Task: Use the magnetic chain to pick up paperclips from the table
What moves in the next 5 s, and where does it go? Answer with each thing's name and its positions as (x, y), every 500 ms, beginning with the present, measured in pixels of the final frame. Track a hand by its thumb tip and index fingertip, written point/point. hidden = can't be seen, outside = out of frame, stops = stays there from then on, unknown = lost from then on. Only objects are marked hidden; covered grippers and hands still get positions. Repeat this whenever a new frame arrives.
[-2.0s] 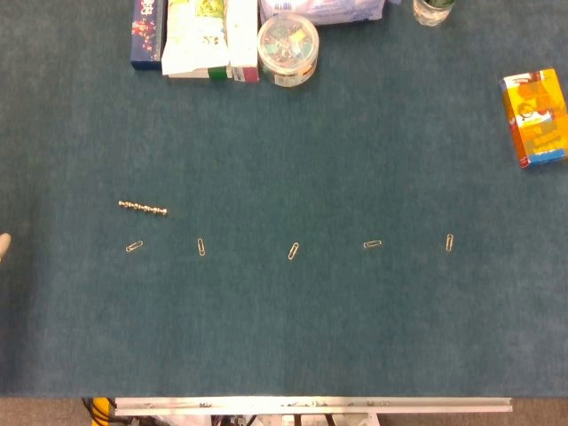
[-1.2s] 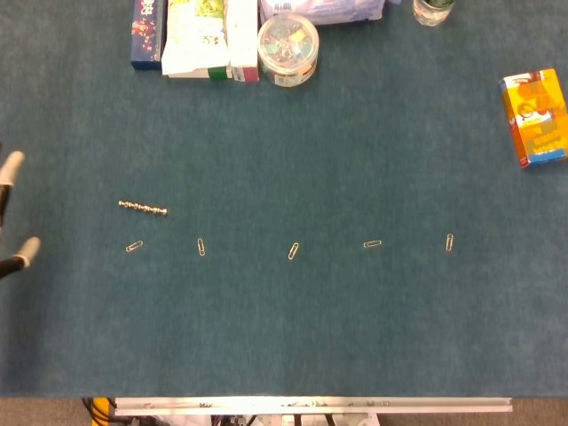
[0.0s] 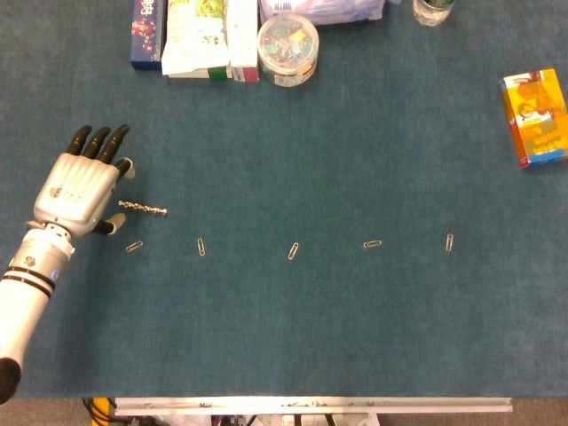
left robot hand: (122, 216)/(131, 176) (116, 219)/(123, 185) (122, 217)/(123, 192) (130, 214)/(128, 193) (130, 214)/(128, 196) (132, 213)/(129, 199) (133, 211)/(129, 201) (130, 211)/(128, 203) (128, 211)/(126, 202) (130, 209)/(125, 200) (127, 216)/(122, 207)

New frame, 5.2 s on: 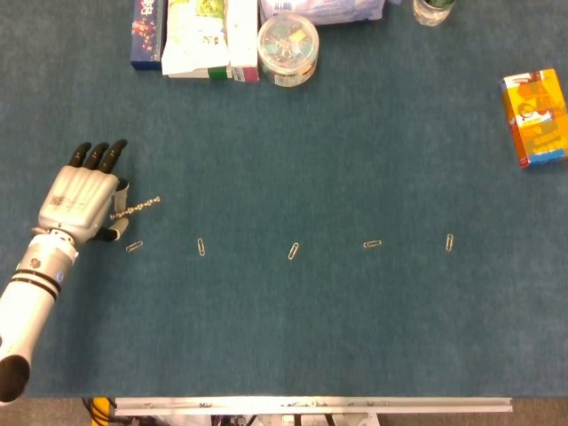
silver magnetic bead chain: (135, 209) (124, 232) (108, 247) (111, 252) (125, 252) (169, 252) (188, 249) (212, 223) (242, 206) (271, 195) (290, 185)
metal paperclip: (134, 246) (134, 246) (134, 246) (139, 246) (148, 246) (192, 247) (210, 246) (235, 219) (264, 204) (292, 195) (307, 190)
metal paperclip: (201, 247) (201, 247) (201, 247) (201, 247) (201, 247) (201, 247) (209, 248) (233, 221) (262, 205) (289, 196) (305, 190)
left robot hand: (125, 219)/(120, 211) (114, 243)/(108, 234) (98, 258)/(92, 250) (101, 262)/(95, 254) (115, 263)/(109, 254) (160, 260)/(154, 252) (179, 257)/(175, 249) (203, 231)/(199, 222) (236, 213)/(231, 204) (266, 201)/(263, 192) (286, 189)/(290, 170)

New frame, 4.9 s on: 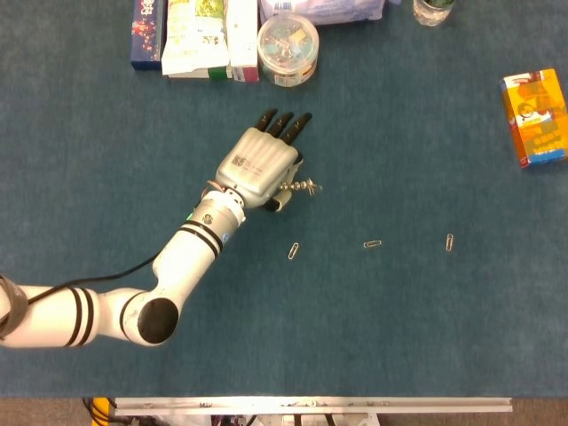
silver magnetic bead chain: (293, 186) (278, 180) stops
metal paperclip: (314, 186) (280, 204) stops
metal paperclip: (311, 187) (282, 203) stops
left robot hand: (289, 192)/(287, 183) (273, 179)/(304, 119) (205, 191)/(229, 134) (103, 228)/(107, 194) (34, 238)/(33, 212) (1, 238)/(0, 209) outside outside outside outside outside
right robot hand: outside outside outside outside outside outside outside (479, 137)/(453, 97) (405, 121)/(374, 100) (354, 143)/(318, 125) (316, 157)/(281, 143)

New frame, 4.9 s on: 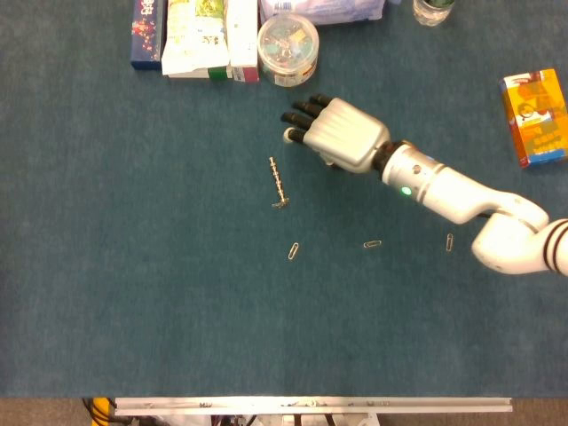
silver magnetic bead chain: (278, 180) (278, 180) (278, 180) (278, 180) (280, 179) (280, 179) (281, 180) (283, 182) (291, 185) (293, 185) (302, 187)
metal paperclip: (280, 204) (280, 204) (280, 204) (278, 204) (268, 200) (266, 200) (267, 200) (272, 202) (277, 204) (280, 205) (294, 209)
metal paperclip: (282, 203) (282, 203) (282, 203) (280, 203) (270, 202) (268, 201) (269, 202) (273, 204) (277, 205) (280, 206) (295, 210)
right robot hand: (322, 154)/(287, 139) (297, 168)/(261, 156) (291, 176)/(255, 166) (303, 176)/(269, 165) (325, 177)/(290, 164) (315, 174)/(280, 161) (305, 185)/(269, 174) (315, 194)/(280, 183) (332, 197)/(297, 185) (317, 196)/(282, 185) (329, 204)/(294, 193)

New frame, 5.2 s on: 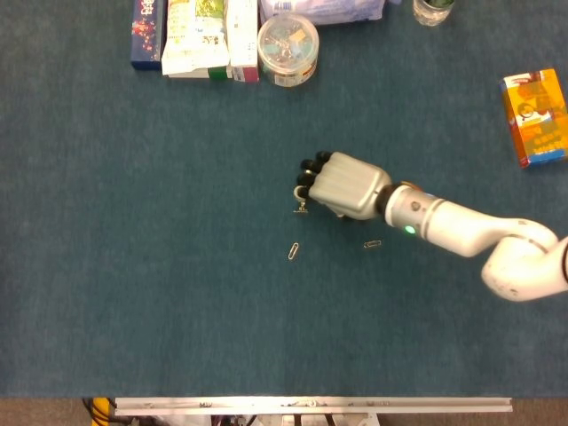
silver magnetic bead chain: (305, 187) (305, 187) (305, 187) (319, 191) (332, 194) stops
metal paperclip: (300, 211) (300, 211) (300, 211) (307, 212) (313, 213) stops
metal paperclip: (301, 211) (301, 211) (301, 211) (307, 212) (313, 213) stops
right robot hand: (334, 208)/(298, 197) (337, 201)/(302, 188) (329, 201)/(295, 189) (343, 204)/(310, 193) (355, 202)/(323, 191) (341, 181)/(312, 166) (338, 180)/(310, 158) (344, 186)/(323, 169) (350, 190)/(328, 175) (350, 192)/(331, 179) (351, 193)/(332, 180)

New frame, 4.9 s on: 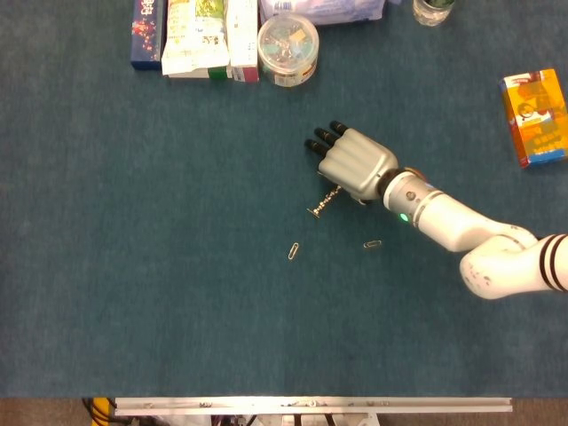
silver magnetic bead chain: (332, 194) (332, 194) (331, 196) (331, 196) (331, 196) (331, 196) (331, 195) (334, 198) (342, 208) (366, 220) (385, 225)
metal paperclip: (313, 213) (313, 213) (311, 211) (311, 211) (311, 211) (311, 211) (312, 211) (316, 214) (324, 222) (348, 235) (367, 238)
metal paperclip: (313, 213) (313, 213) (312, 212) (312, 212) (312, 212) (312, 212) (312, 212) (316, 215) (324, 224) (348, 236) (367, 240)
right robot hand: (351, 193)/(332, 180) (354, 193)/(332, 180) (351, 193)/(331, 180) (345, 192)/(329, 181) (344, 192)/(329, 183) (342, 191)/(330, 184) (342, 190)/(332, 184) (346, 193)/(338, 187) (355, 202)/(347, 195) (380, 216)/(372, 209) (399, 221)/(392, 214)

